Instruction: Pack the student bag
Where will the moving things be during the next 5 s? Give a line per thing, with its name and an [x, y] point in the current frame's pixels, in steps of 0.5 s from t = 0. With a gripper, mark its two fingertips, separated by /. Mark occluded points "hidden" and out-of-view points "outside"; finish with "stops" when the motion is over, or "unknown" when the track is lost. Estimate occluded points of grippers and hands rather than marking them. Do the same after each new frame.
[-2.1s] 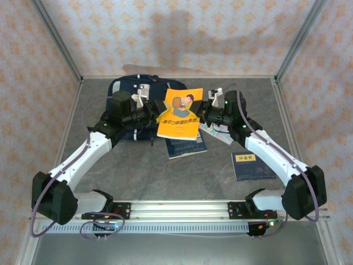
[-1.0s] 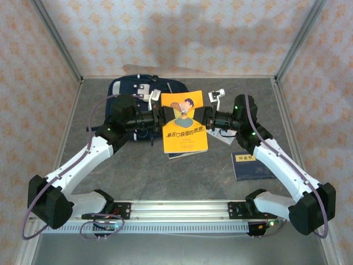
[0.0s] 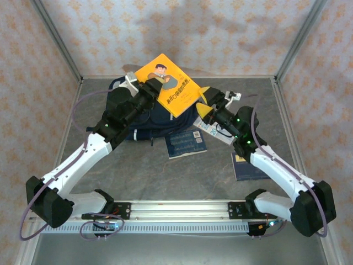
yellow illustrated book: [168, 85] [172, 87] [174, 91] [194, 108] [214, 126] [228, 134] [228, 140] [224, 140] [209, 132] [195, 124] [171, 127]
navy backpack: [152, 108] [152, 108] [152, 108] [152, 108] [152, 108] [152, 108] [152, 108] [151, 109] [150, 113] [148, 118] [155, 120]
robot's left gripper: [162, 82]/[162, 80] [165, 84]/[165, 81] [167, 87]/[167, 85] [164, 98]/[169, 89] [162, 93]/[178, 87] [162, 100]/[180, 99] [168, 104]/[181, 103] [174, 102]/[174, 102] [151, 82]/[151, 82] [149, 95]/[149, 95] [153, 94]/[153, 94]
robot's right gripper: [200, 90]/[198, 103] [189, 86]/[187, 96] [189, 88]/[188, 94] [198, 98]/[198, 101] [223, 120]/[226, 122] [238, 130]/[240, 131] [237, 135]/[239, 137] [236, 136]/[238, 138] [227, 123]/[229, 124] [205, 117]/[207, 118] [183, 118]/[185, 119]

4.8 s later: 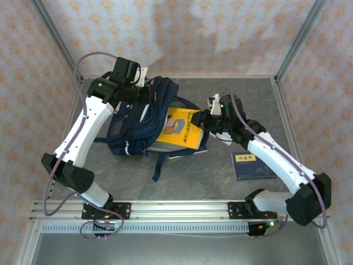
yellow illustrated book: [179, 128] [159, 126] [142, 121] [137, 120] [133, 119] [129, 118] hidden hidden hidden hidden hidden
navy backpack: [154, 120] [158, 120] [145, 114] [139, 114] [134, 113] [128, 114] [123, 118] stops
blue book with barcode: [186, 144] [186, 144] [186, 144] [186, 144] [186, 144] [186, 144] [186, 144] [186, 144] [189, 149] [191, 153] [198, 157]
robot's left gripper: [153, 97]/[153, 97] [155, 95]/[155, 95] [148, 93]/[148, 93] [144, 94]/[144, 94] [134, 92]/[134, 92] [126, 87]/[126, 87] [145, 101]/[157, 100] [173, 119]/[184, 121] [174, 132]/[185, 134] [172, 141]/[184, 142] [183, 162]/[194, 162]
robot's right gripper: [190, 119]/[192, 121] [166, 118]/[168, 119] [146, 114]/[152, 118] [157, 109]/[163, 112] [166, 106]/[173, 109] [188, 114]/[195, 116] [205, 139]/[213, 141] [212, 142]/[219, 144] [215, 149]/[221, 151] [212, 151]/[219, 153] [210, 156]/[218, 158]

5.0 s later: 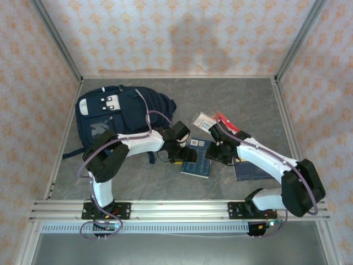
blue book with barcode: [198, 157] [198, 157] [197, 157] [196, 158] [195, 158] [195, 158] [188, 148] [184, 144] [181, 141] [178, 120] [178, 112]
robot's left gripper: [183, 162]/[194, 161] [183, 158]/[192, 157] [183, 156]/[192, 155] [183, 156]/[191, 155] [183, 156]/[191, 155] [174, 151]/[184, 150] [172, 148]/[182, 143] [180, 138]/[181, 136] [177, 134]/[178, 133] [168, 114]/[169, 113] [162, 105]/[162, 104]
robot's right gripper: [210, 156]/[218, 158] [208, 153]/[216, 156] [205, 151]/[211, 154] [204, 153]/[209, 155] [201, 153]/[204, 155] [200, 151]/[201, 151] [194, 141]/[195, 142] [192, 140]/[193, 140] [195, 135]/[206, 142] [196, 121]/[201, 137] [196, 104]/[193, 120]

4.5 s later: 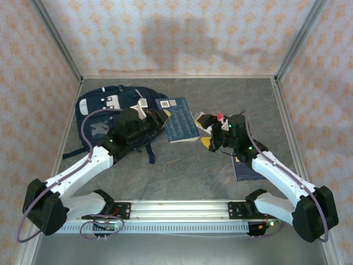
navy backpack: [122, 119] [122, 119] [122, 119] [122, 119] [122, 119] [122, 119] [122, 119] [123, 119] [126, 121] [143, 125] [159, 130]
blue book with barcode: [178, 120] [178, 112] [178, 105] [179, 98] [184, 101] [195, 121] [203, 137] [207, 142] [209, 143] [215, 143] [216, 138]
robot's left gripper: [169, 115]/[169, 114] [162, 105]/[163, 104] [165, 95]/[165, 94] [169, 96]/[169, 95] [171, 97]/[171, 96] [145, 103]/[156, 92] [139, 103]/[154, 99] [139, 102]/[154, 97] [150, 109]/[150, 108] [170, 115]/[170, 115] [169, 109]/[169, 109]
robot's right gripper: [196, 121]/[202, 138] [196, 104]/[193, 120] [196, 103]/[193, 118] [191, 93]/[188, 101] [193, 98]/[193, 99] [207, 116]/[208, 117] [213, 133]/[214, 135] [216, 136]/[217, 137] [218, 136]/[219, 137] [224, 136]/[226, 137] [225, 131]/[226, 132]

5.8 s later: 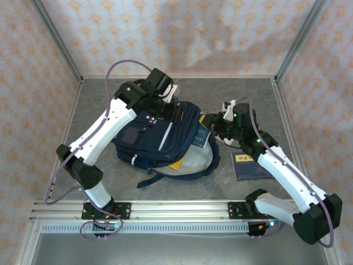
yellow illustrated book: [165, 147] [166, 147] [166, 147] [166, 147] [164, 144] [164, 144] [164, 144] [162, 141] [158, 137] [152, 132] [137, 130]
navy backpack: [165, 140] [165, 141] [165, 141] [164, 140] [162, 135] [161, 134] [160, 133] [157, 131] [152, 128] [146, 128] [129, 126]
blue book with barcode: [193, 129] [191, 126] [192, 128] [193, 130] [194, 136] hidden hidden hidden hidden hidden hidden
robot's left gripper: [172, 116]/[179, 117] [173, 115]/[188, 117] [184, 128]/[195, 132] [187, 129]/[187, 129] [165, 108]/[165, 108] [162, 106]/[162, 106] [164, 104]/[164, 104] [159, 100]/[159, 100] [159, 100]/[159, 100] [156, 102]/[156, 102] [146, 108]/[155, 108]
robot's right gripper: [200, 120]/[201, 121] [199, 117]/[200, 119] [201, 118]/[201, 120] [202, 119]/[203, 121] [205, 134]/[206, 135] [197, 130]/[198, 131] [170, 116]/[171, 117] [149, 111]/[158, 119] [173, 111]/[184, 118] [232, 132]/[243, 140] [238, 151]/[248, 162]

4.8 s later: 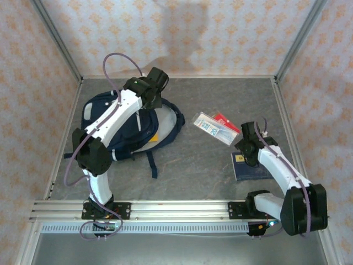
navy backpack: [131, 125] [125, 126] stops
navy book with yellow label: [254, 166] [247, 163] [218, 159] [210, 158] [209, 160] [207, 161] [203, 162] [199, 162] [199, 162] [196, 162] [195, 162]
clear ruler set pouch: [215, 129] [215, 129] [213, 128] [212, 128] [211, 128] [209, 128] [205, 126] [201, 124] stops
robot's left gripper: [148, 103]/[149, 103] [147, 115]/[161, 113] [161, 129]/[175, 130] [186, 132]/[198, 135] [193, 143]/[203, 146] [186, 159]/[194, 163] [183, 163]/[192, 167] [181, 157]/[190, 159] [185, 161]/[190, 161] stops
robot's right gripper: [242, 147]/[252, 158] [233, 151]/[242, 162] [193, 145]/[204, 154] [217, 155]/[222, 160] [224, 168]/[227, 170] [222, 164]/[224, 165] [214, 152]/[218, 155] [208, 160]/[214, 163] [207, 159]/[213, 163] [205, 159]/[211, 162] [199, 158]/[203, 161]

